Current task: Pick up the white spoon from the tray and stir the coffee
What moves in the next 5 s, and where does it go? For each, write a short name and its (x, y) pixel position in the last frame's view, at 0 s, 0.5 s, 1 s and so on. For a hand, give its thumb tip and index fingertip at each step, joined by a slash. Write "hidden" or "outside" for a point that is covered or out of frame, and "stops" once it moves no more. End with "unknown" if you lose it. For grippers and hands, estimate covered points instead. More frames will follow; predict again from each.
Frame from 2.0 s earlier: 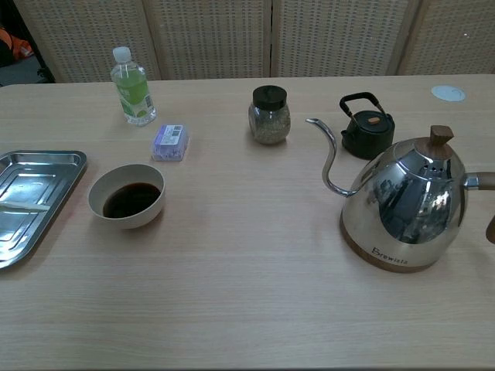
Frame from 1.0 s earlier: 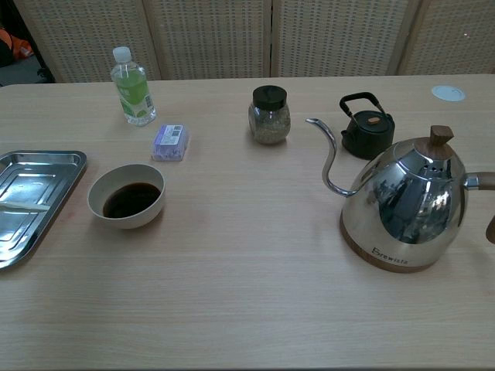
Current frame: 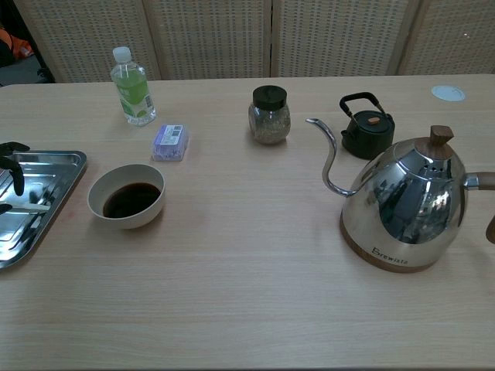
white plastic spoon: (19, 206) (19, 206) (19, 206) (19, 206) (19, 206) (15, 199) (11, 176) (33, 150) (89, 158) (132, 177) (149, 188)
black five-fingered robot hand: (12, 207)/(19, 195) (27, 209)/(34, 197) (32, 211)/(40, 200) (33, 212)/(40, 202) (38, 213)/(43, 202) (32, 206)/(35, 199) (30, 181)/(32, 172) (39, 146)/(41, 137) (88, 150)/(91, 140) (134, 168)/(136, 159) (153, 180)/(154, 171)

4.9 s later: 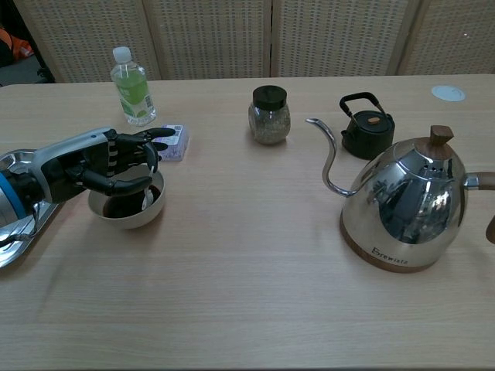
white plastic spoon: (148, 188) (154, 187) (159, 181) (148, 187) (150, 192) (157, 184) (147, 182) (157, 193) (159, 184) (144, 188) (149, 192)
black five-fingered robot hand: (152, 180)/(153, 172) (157, 179)/(159, 171) (162, 173)/(164, 166) (152, 180)/(153, 172) (154, 184)/(155, 176) (161, 175)/(162, 167) (150, 175)/(152, 167) (164, 188)/(166, 180) (167, 177)/(168, 168) (150, 181)/(151, 172) (155, 186)/(155, 177)

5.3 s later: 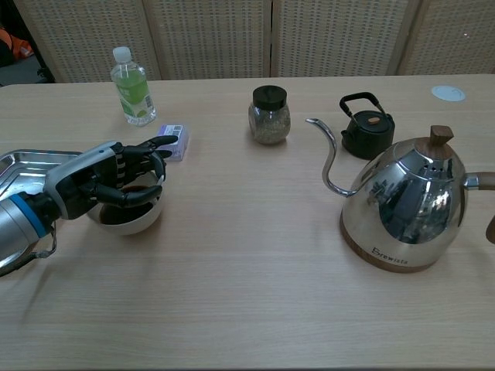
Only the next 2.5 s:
white plastic spoon: (155, 193) (150, 186) (145, 192) (150, 191) (151, 196) (148, 203)
black five-fingered robot hand: (162, 189)/(162, 180) (156, 178)/(156, 170) (151, 184)/(151, 176) (157, 183)/(158, 175) (156, 186)/(166, 165) (146, 173)/(163, 131)

